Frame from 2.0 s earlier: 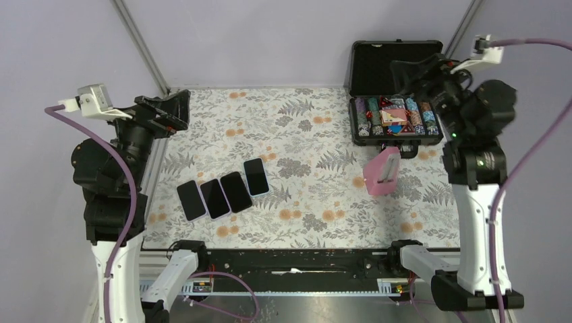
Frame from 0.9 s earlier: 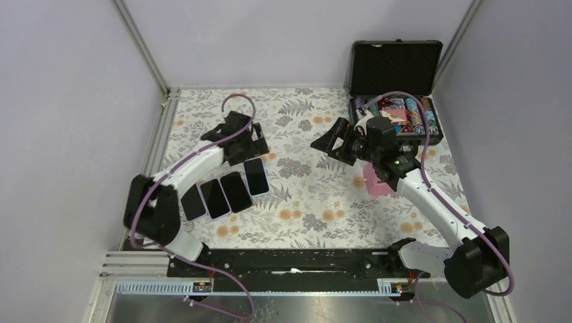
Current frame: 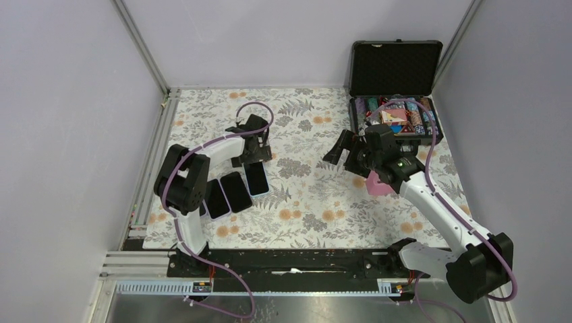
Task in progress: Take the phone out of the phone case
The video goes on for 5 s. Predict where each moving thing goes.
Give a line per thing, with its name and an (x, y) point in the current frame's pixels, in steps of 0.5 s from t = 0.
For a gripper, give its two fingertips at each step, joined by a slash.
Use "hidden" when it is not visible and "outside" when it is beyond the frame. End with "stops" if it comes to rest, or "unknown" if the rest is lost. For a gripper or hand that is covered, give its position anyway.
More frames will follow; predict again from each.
black phone: (256, 177) (256, 177) (256, 177) (268, 179) (284, 153) (288, 141) (286, 137) (286, 122) (282, 112) (279, 114) (277, 106)
light blue phone case: (256, 177) (256, 177) (256, 177) (268, 179) (285, 153) (288, 141) (287, 137) (287, 122) (282, 112) (279, 115) (277, 107)
robot's left gripper: (241, 165)/(264, 160) (243, 172)/(266, 167) (246, 178)/(265, 174) (260, 180)/(277, 174) (281, 152)/(295, 143) (282, 144)/(296, 134) (280, 140)/(297, 129) (261, 109)/(274, 101) (270, 108)/(275, 96) (274, 101)/(274, 99) (271, 94)/(271, 92)
robot's right gripper: (324, 158)/(345, 167) (325, 160)/(345, 169) (325, 163)/(345, 171) (318, 162)/(337, 170) (297, 168)/(316, 171) (284, 155)/(299, 156) (291, 148)/(293, 148) (291, 135)/(292, 135) (289, 120)/(290, 121) (289, 114)/(291, 125) (295, 111)/(292, 118)

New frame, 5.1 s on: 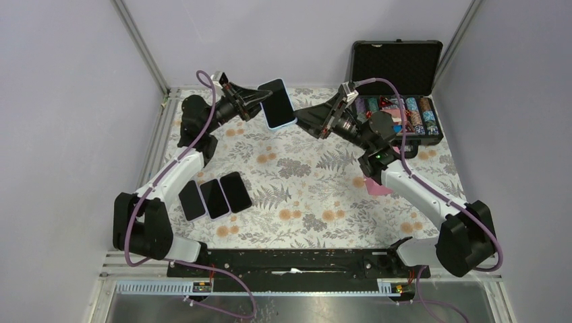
black phone: (277, 103) (274, 102) (273, 104) (273, 107) (274, 109) (274, 105) (273, 106) (268, 106) (266, 109) (269, 115) (269, 118)
light blue phone case: (277, 104) (274, 103) (273, 105) (273, 109) (274, 111) (274, 106) (273, 108) (268, 107) (266, 110) (270, 116) (269, 120)
robot's left gripper: (271, 93)/(271, 91) (269, 92)/(268, 90) (270, 98)/(269, 96) (272, 102)/(271, 99) (271, 104)/(270, 101) (271, 95)/(270, 93) (270, 100)/(269, 97) (266, 95)/(264, 93) (268, 101)/(267, 99) (271, 106)/(270, 103) (271, 109)/(269, 106)
robot's right gripper: (294, 112)/(292, 117) (292, 112)/(292, 112) (290, 110)/(290, 111) (291, 112)/(291, 112) (293, 117)/(291, 123) (292, 111)/(290, 121) (287, 110)/(286, 114) (283, 113)/(283, 113) (277, 116)/(275, 119) (276, 122)/(275, 124) (278, 126)/(277, 127)

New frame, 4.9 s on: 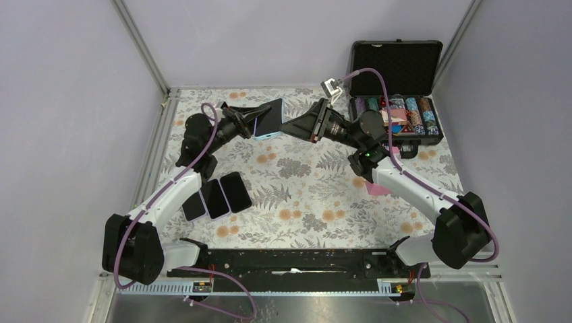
black phone: (269, 118) (269, 119) (269, 119) (269, 113) (270, 97) (270, 117) (269, 123) (273, 123) (268, 108) (264, 96) (262, 96)
light blue phone case: (269, 120) (269, 120) (269, 121) (269, 114) (270, 99) (270, 117) (269, 124) (273, 124) (268, 109) (264, 97) (262, 97)
robot's left gripper: (271, 108)/(269, 106) (271, 109)/(269, 106) (270, 112)/(269, 110) (269, 104)/(268, 102) (271, 83)/(270, 81) (271, 99)/(271, 97) (271, 106)/(271, 100) (271, 118)/(272, 116) (264, 103)/(264, 102) (254, 84)/(252, 82) (253, 88)/(252, 85)
robot's right gripper: (278, 126)/(277, 126) (278, 130)/(277, 130) (278, 134)/(279, 131) (275, 137)/(276, 133) (284, 123)/(285, 121) (282, 101)/(289, 105) (281, 105)/(282, 106) (282, 112)/(282, 113) (288, 112)/(290, 118) (288, 104)/(286, 109) (294, 92)/(289, 99)

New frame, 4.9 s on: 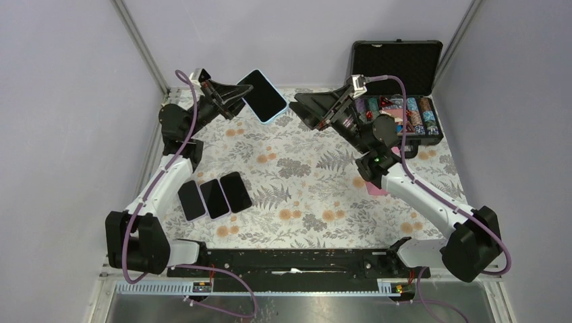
black phone: (263, 95) (261, 96) (258, 94) (257, 91) (258, 95) (259, 104) (258, 109) (257, 111) (261, 118) (273, 119) (277, 115)
light blue phone case: (263, 96) (261, 97) (258, 95) (257, 92) (258, 96) (259, 105) (258, 109) (257, 112) (261, 119) (273, 120) (277, 116)
robot's left gripper: (253, 87)/(251, 85) (253, 89)/(251, 87) (250, 86)/(248, 84) (247, 82)/(245, 81) (248, 82)/(246, 80) (251, 94)/(249, 91) (251, 96)/(249, 94) (255, 96)/(253, 93) (264, 109)/(261, 96) (258, 107)/(254, 97) (251, 116)/(255, 101)
robot's right gripper: (296, 94)/(290, 102) (286, 96)/(284, 100) (281, 95)/(280, 97) (280, 96)/(278, 97) (278, 100)/(277, 102) (278, 116)/(278, 117) (270, 122)/(274, 126) (264, 127)/(265, 127) (271, 132)/(271, 132) (288, 129)/(289, 130) (289, 126)/(289, 127)

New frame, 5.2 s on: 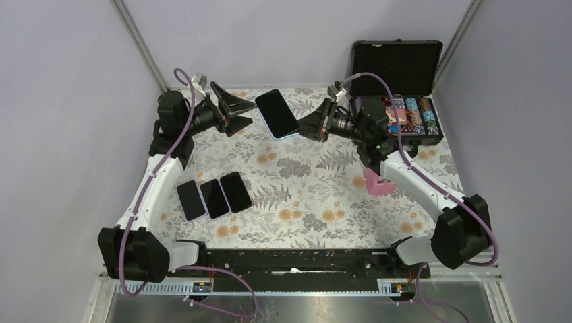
black phone: (277, 113) (274, 122) (273, 125) (275, 112) (267, 103) (260, 98) (262, 95) (264, 94) (264, 95) (265, 101) (264, 100)
light blue phone case: (277, 114) (273, 123) (273, 126) (275, 113) (267, 105) (260, 100) (262, 97) (264, 97) (264, 98) (265, 104) (264, 104)
robot's left gripper: (251, 119)/(255, 103) (258, 113)/(258, 106) (260, 114)/(259, 112) (256, 106)/(255, 104) (248, 101)/(248, 99) (242, 100)/(241, 97) (243, 96)/(242, 93) (245, 95)/(243, 92) (246, 95)/(244, 92) (247, 104)/(245, 101) (247, 102)/(245, 99)
robot's right gripper: (289, 126)/(289, 127) (286, 132)/(286, 133) (286, 135)/(287, 137) (301, 105)/(302, 114) (313, 85)/(310, 97) (282, 112)/(285, 121) (280, 110)/(283, 118) (279, 97)/(280, 104) (279, 101)/(279, 104) (276, 111)/(276, 112) (277, 116)/(277, 115)

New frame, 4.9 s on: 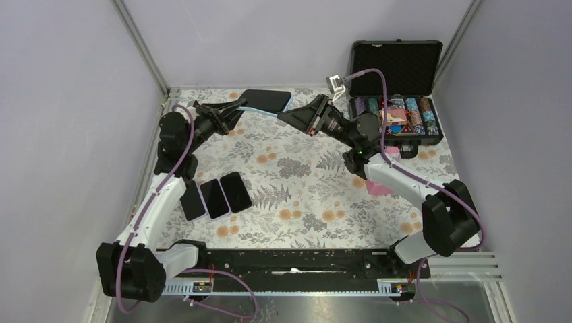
black phone: (265, 101) (263, 98) (264, 93) (268, 98) (271, 110) (279, 129) (284, 143) (287, 147) stops
light blue phone case: (265, 104) (264, 103) (265, 100) (268, 103) (271, 114) (279, 133) (285, 146) (288, 150) stops
robot's left gripper: (247, 102)/(245, 99) (245, 100)/(244, 97) (247, 97)/(245, 94) (250, 100)/(249, 97) (256, 118)/(256, 106) (230, 128)/(247, 119) (273, 143)/(297, 162) (280, 141)/(302, 158) (284, 144)/(303, 156) (287, 143)/(303, 158) (282, 142)/(299, 157)
robot's right gripper: (278, 115)/(277, 114) (276, 114)/(276, 114) (277, 110)/(278, 115) (278, 107)/(278, 111) (279, 112)/(279, 113) (286, 132)/(286, 132) (289, 146)/(289, 147) (292, 153)/(292, 154) stops

